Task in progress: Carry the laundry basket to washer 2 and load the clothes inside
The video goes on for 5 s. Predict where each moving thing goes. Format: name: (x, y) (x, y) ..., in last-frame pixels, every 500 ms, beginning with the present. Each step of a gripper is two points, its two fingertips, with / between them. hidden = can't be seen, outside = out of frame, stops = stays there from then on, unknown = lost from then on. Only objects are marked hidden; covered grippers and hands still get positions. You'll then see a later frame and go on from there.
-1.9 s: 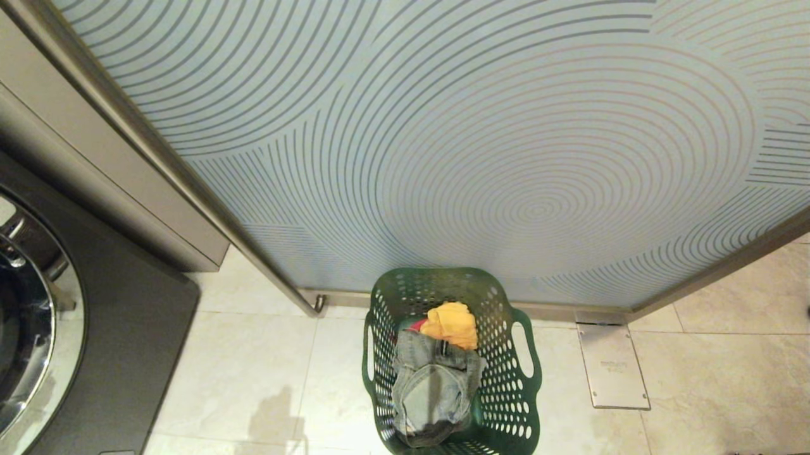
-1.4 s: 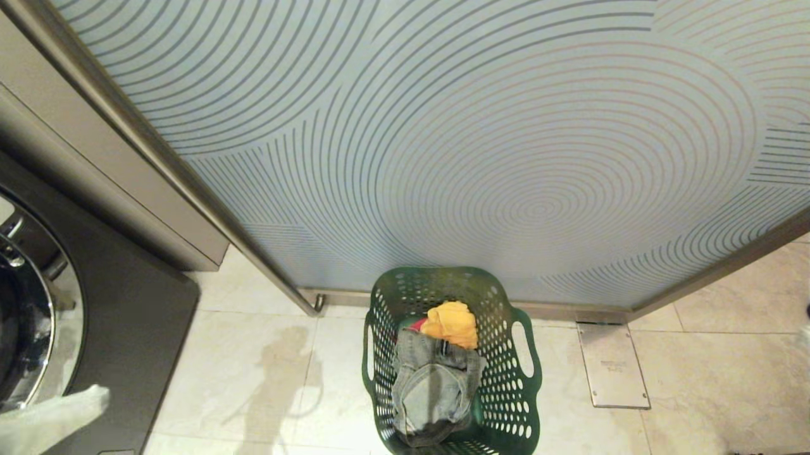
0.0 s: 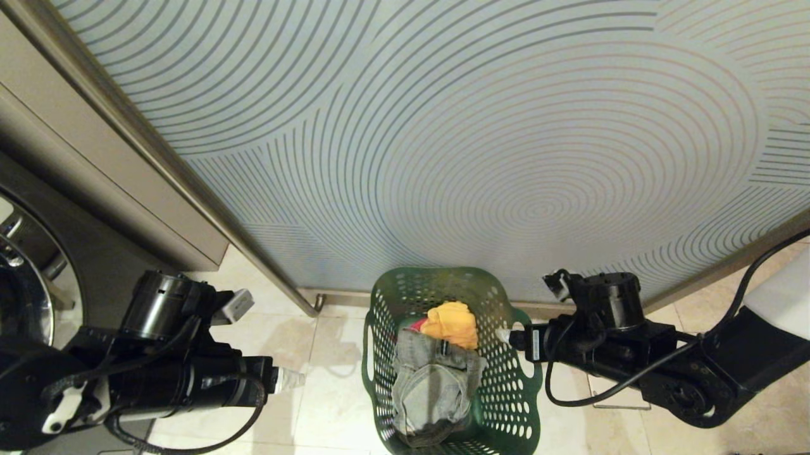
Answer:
robot's left gripper: (253, 377)/(302, 378) (259, 376)/(309, 378) (266, 374)/(314, 376) (272, 376)/(320, 378) (279, 373)/(329, 376) (307, 370)/(360, 375) (324, 358)/(375, 362) (343, 366)/(393, 372) stops
robot's right gripper: (501, 329)/(543, 327) (502, 340)/(549, 337) (503, 337)/(551, 334) (508, 337)/(559, 334) (503, 358)/(554, 353) (507, 368)/(560, 363) (510, 374)/(563, 368) (518, 371)/(571, 368) (524, 345)/(574, 343) (512, 340)/(559, 338) (487, 336)/(533, 333)

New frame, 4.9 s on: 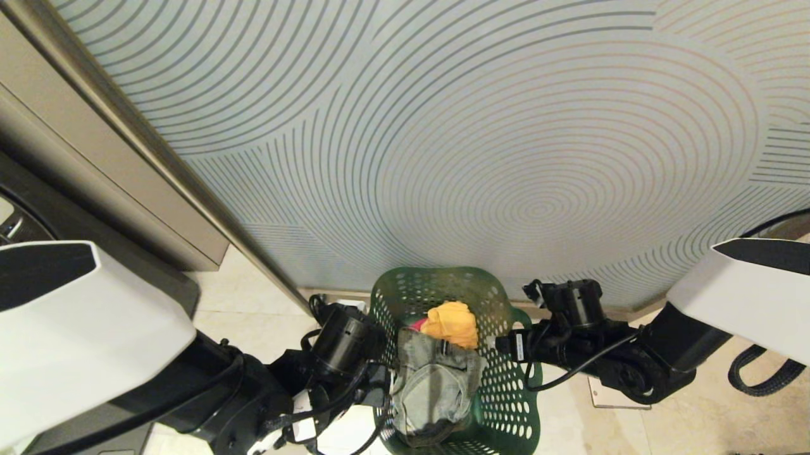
robot's left gripper: (340, 367)/(391, 374) (341, 368)/(391, 375) (343, 368)/(394, 376) (349, 356)/(397, 363) (350, 356)/(396, 361) (361, 359)/(405, 365) (365, 361)/(409, 367) (368, 362)/(411, 368) (373, 363)/(407, 368) (391, 364)/(395, 364) (403, 368)/(406, 369)
robot's right gripper: (490, 337)/(536, 334) (470, 337)/(514, 335) (463, 337)/(505, 334) (458, 346)/(501, 341) (460, 349)/(503, 344) (461, 351)/(504, 346) (462, 352)/(506, 347) (464, 353)/(507, 349) (470, 354)/(503, 350) (485, 354)/(491, 353) (487, 353)/(493, 353)

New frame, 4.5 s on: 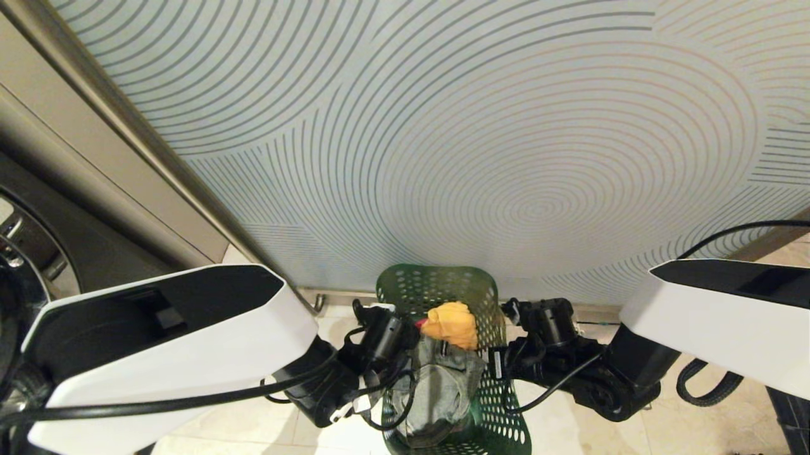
green perforated laundry basket: (449, 361) (452, 361) (454, 361) (455, 361) (452, 362) (451, 366) (455, 374) (459, 386) (460, 401) stops
robot's left gripper: (390, 364)/(394, 364) (402, 368)/(406, 368) (407, 374)/(411, 374) (399, 374)/(404, 374) (395, 378)/(400, 378) (396, 381)/(401, 381) (403, 386)/(408, 387) (406, 392)/(411, 393) (401, 405)/(406, 407) stops
robot's right gripper: (485, 354)/(491, 353) (487, 354)/(493, 354) (492, 343)/(498, 343) (492, 347)/(498, 347) (489, 343)/(497, 342) (492, 344)/(499, 343) (498, 346)/(506, 345) (503, 348)/(511, 347) (509, 359)/(517, 357) (519, 372)/(523, 371) (514, 373)/(518, 371)

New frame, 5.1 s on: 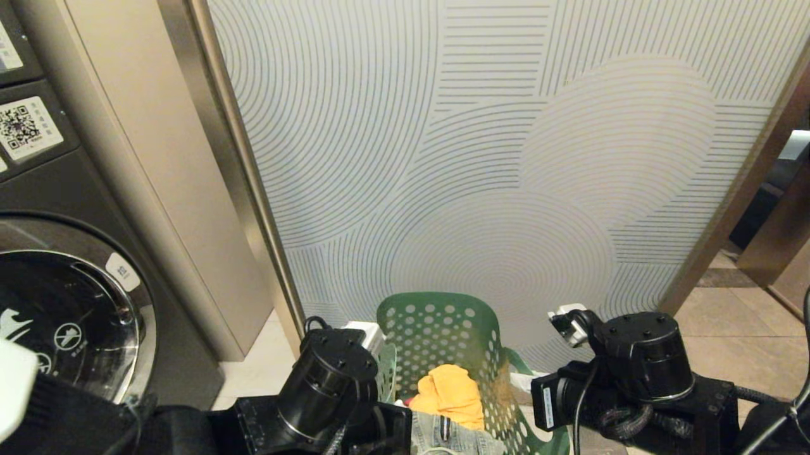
robot's right gripper: (514, 372)/(518, 371) (516, 376)/(519, 375) (518, 380)/(522, 379) (518, 380)/(522, 379) (522, 378)/(526, 377) (522, 379)/(526, 378) (523, 382)/(527, 380) stops

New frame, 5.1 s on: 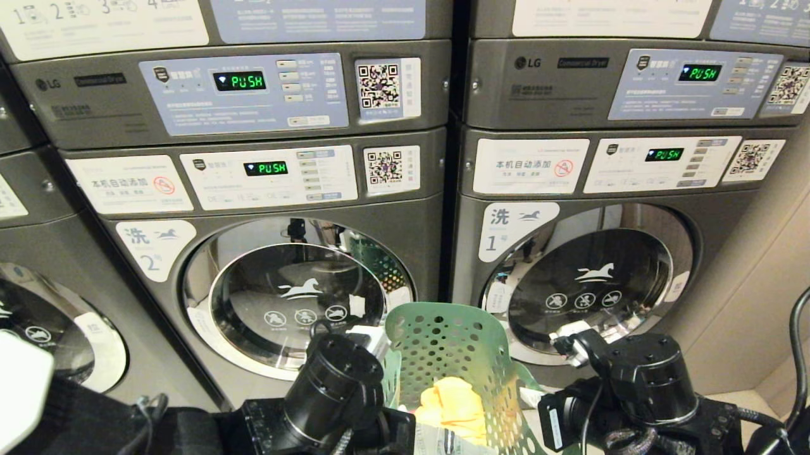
green perforated laundry basket: (466, 415) (466, 410) (466, 417) (470, 416) (478, 412) (493, 405) (511, 397) (528, 387) (546, 377) (555, 366) (557, 353)
robot's left gripper: (407, 413)/(412, 414) (407, 414)/(412, 415) (408, 414)/(413, 415) (409, 415)/(415, 417) (419, 419)/(424, 420) (449, 408)/(454, 409) (482, 408)/(487, 410) (501, 406)/(507, 408) (527, 393)/(533, 395) (539, 381)/(544, 383) (547, 365)/(553, 367)
robot's right gripper: (524, 386)/(528, 385) (525, 389)/(529, 387) (525, 389)/(529, 387) (527, 387)/(531, 385) (533, 383)/(537, 382) (555, 372)/(559, 371) (572, 365)/(576, 364) (588, 357)/(592, 356) (611, 343)/(616, 343) (622, 335)/(626, 334) (625, 319)/(630, 318)

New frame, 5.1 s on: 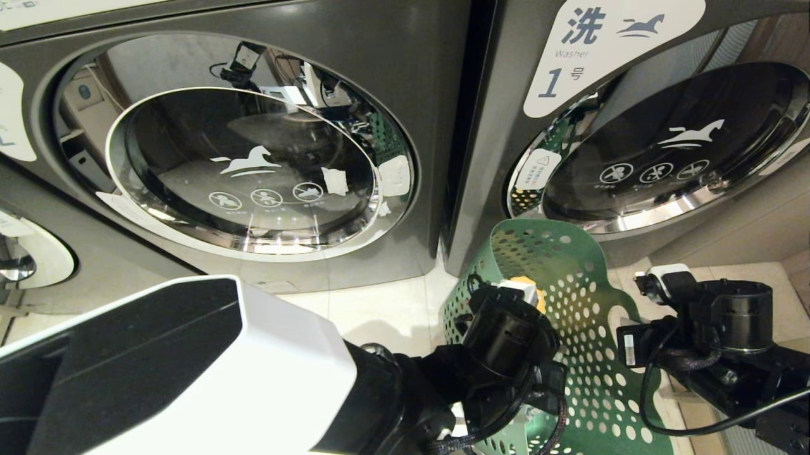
green perforated laundry basket: (557, 351) (573, 358) (572, 356) (559, 353) (553, 351) (548, 349) (543, 348) (541, 345) (539, 344) (541, 347) (544, 350)
robot's left gripper: (549, 364)/(555, 366) (559, 362)/(565, 365) (558, 372)/(564, 374) (539, 371)/(544, 373) (531, 360)/(536, 362) (531, 364)/(536, 366) (522, 358)/(526, 360) (522, 354)/(526, 356) (509, 350)/(529, 357) (493, 338)/(535, 351) (493, 332)/(541, 346)
robot's right gripper: (627, 319)/(632, 318) (641, 319)/(646, 319) (637, 329)/(641, 329) (624, 328)/(628, 328) (617, 331)/(621, 331) (611, 328)/(615, 328) (607, 332)/(611, 332) (603, 330)/(607, 329) (599, 325)/(602, 325) (601, 335)/(605, 334) (601, 343)/(612, 341)

